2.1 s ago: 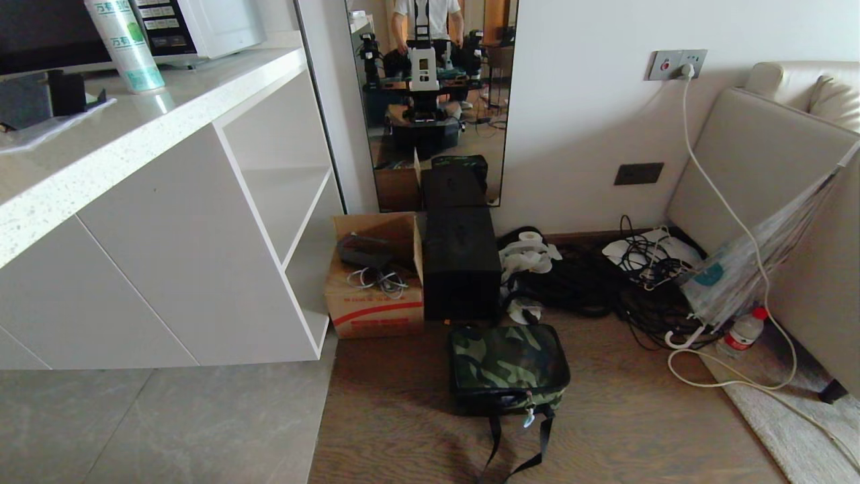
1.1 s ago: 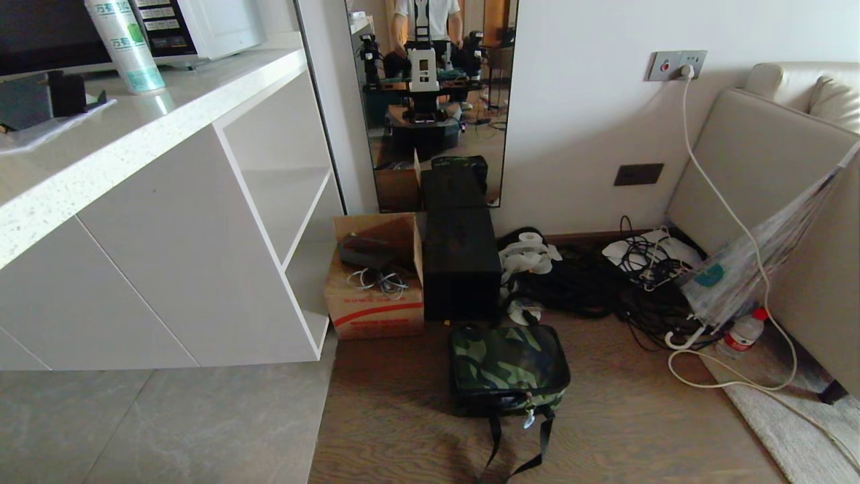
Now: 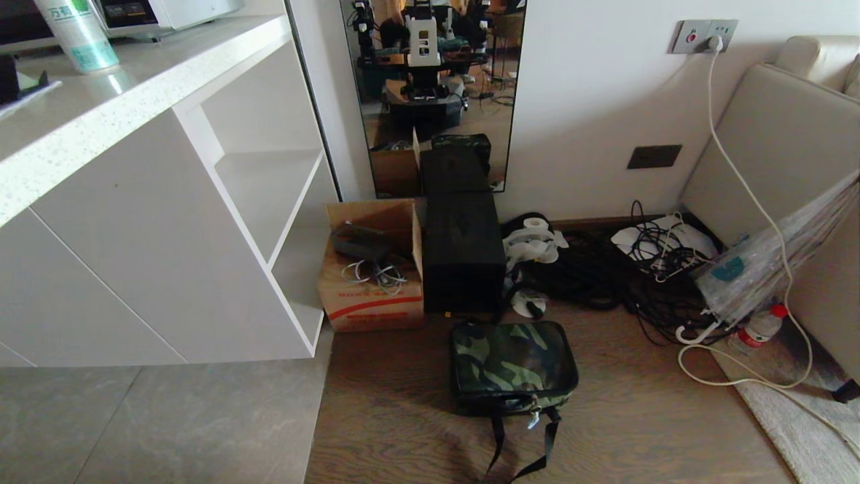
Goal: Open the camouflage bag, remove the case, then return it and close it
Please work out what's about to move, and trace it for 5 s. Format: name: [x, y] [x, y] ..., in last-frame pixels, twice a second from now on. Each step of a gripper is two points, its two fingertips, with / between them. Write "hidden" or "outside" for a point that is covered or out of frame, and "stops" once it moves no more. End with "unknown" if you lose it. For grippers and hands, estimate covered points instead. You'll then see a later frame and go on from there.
camouflage bag: [513, 368] [515, 350] [517, 329] [521, 311] [526, 294] [533, 276] [541, 262] [547, 250] [547, 240] [544, 228] [548, 220]

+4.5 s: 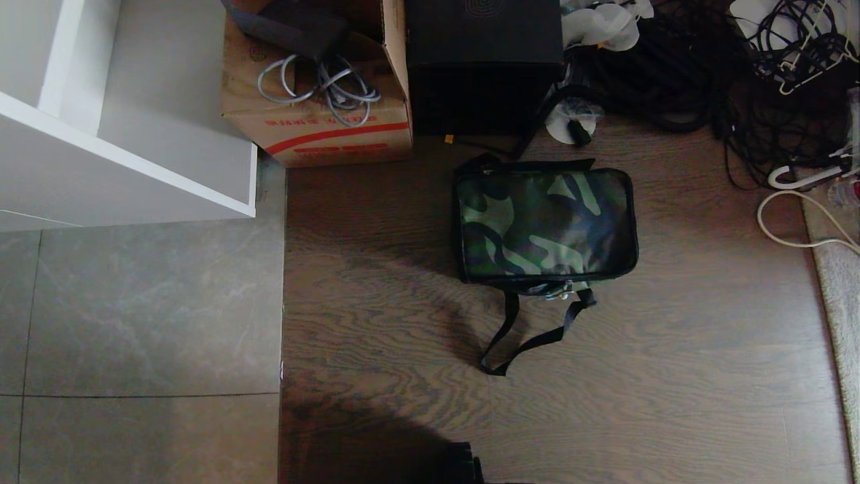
camouflage bag: [544, 229] [548, 221] [551, 213] stops
robot's right gripper: outside outside outside outside outside [706, 320]/[707, 320] [624, 303]/[648, 309] [571, 280]/[600, 287] [546, 272]/[577, 278] [549, 272]/[583, 273] [549, 266]/[585, 262]

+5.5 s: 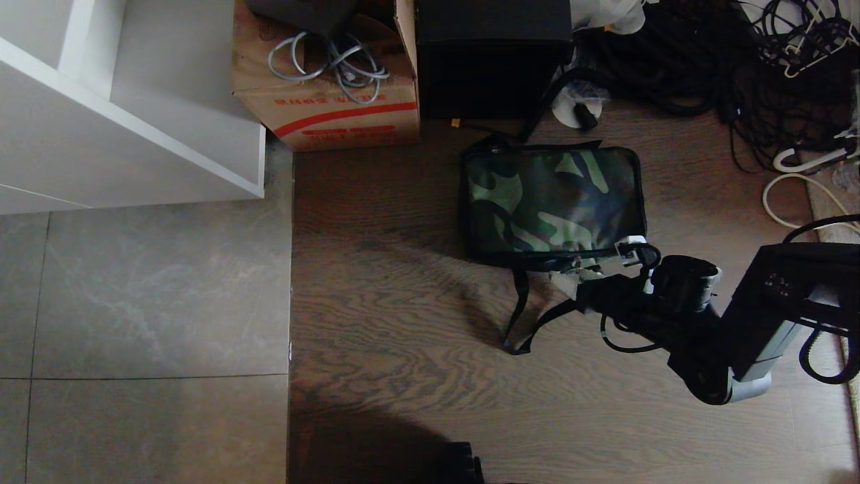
robot's right gripper: [553, 271]/[581, 265] [568, 270]/[569, 270] [579, 274]/[579, 274] [599, 276]/[599, 275] [592, 285]/[601, 281] [574, 300]/[596, 282] [567, 302]/[594, 277] [561, 295]/[590, 269] [556, 291]/[586, 264] [552, 283]/[582, 257] [550, 279]/[577, 256]

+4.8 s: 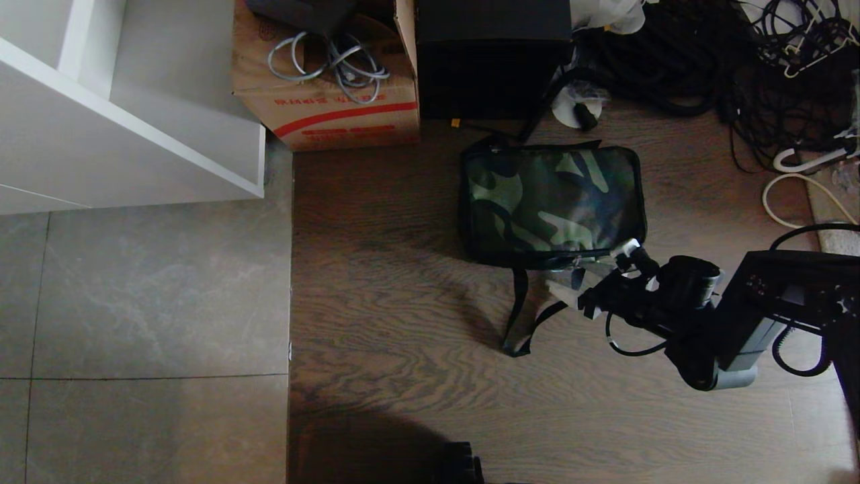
robot's right gripper: [550, 282]/[579, 256] [555, 276]/[570, 262] [561, 272]/[562, 272] [579, 279]/[580, 278] [605, 279]/[606, 278] [626, 270]/[626, 269] [644, 273]/[645, 272] [657, 254]/[658, 254] [667, 243]/[667, 243] [673, 239]/[674, 239] [674, 218]/[675, 218]

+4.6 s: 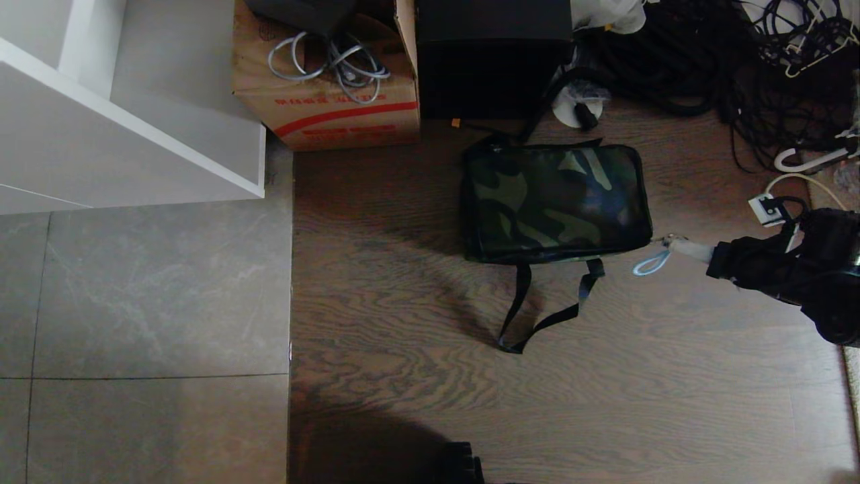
robot's right gripper: [673, 235]/[674, 235] [673, 216]/[674, 216] [667, 203]/[668, 203] [654, 187]/[655, 188] [646, 182]/[646, 182] [656, 175]/[657, 175] [651, 187]/[656, 187] [662, 193]/[675, 196] [682, 200]/[700, 216] [666, 167]/[678, 207] [663, 158]/[667, 204]

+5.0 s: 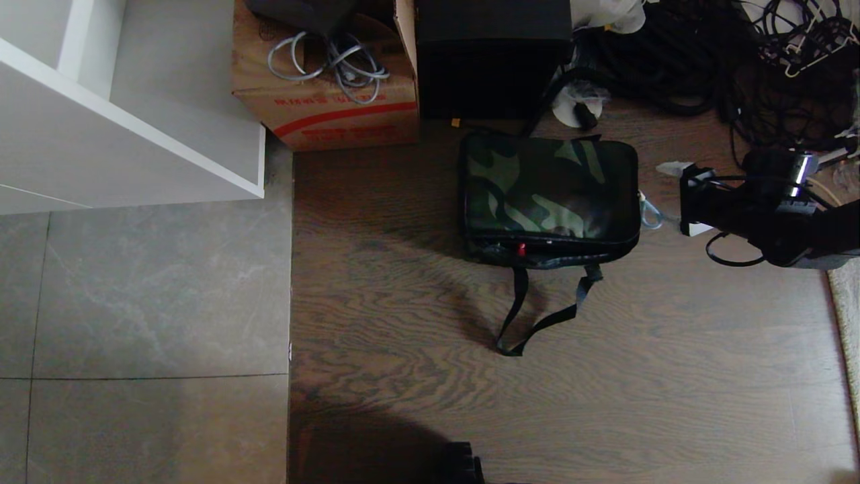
robot's right gripper: [663, 158]/[667, 204] [659, 160]/[655, 208] [668, 165]/[665, 215] [684, 168]/[679, 219] [670, 165]/[657, 217] [664, 167]/[654, 205] [655, 190]/[655, 191] [664, 161]/[664, 162] [667, 141]/[667, 142] [661, 137]/[661, 138] [664, 108]/[665, 109]

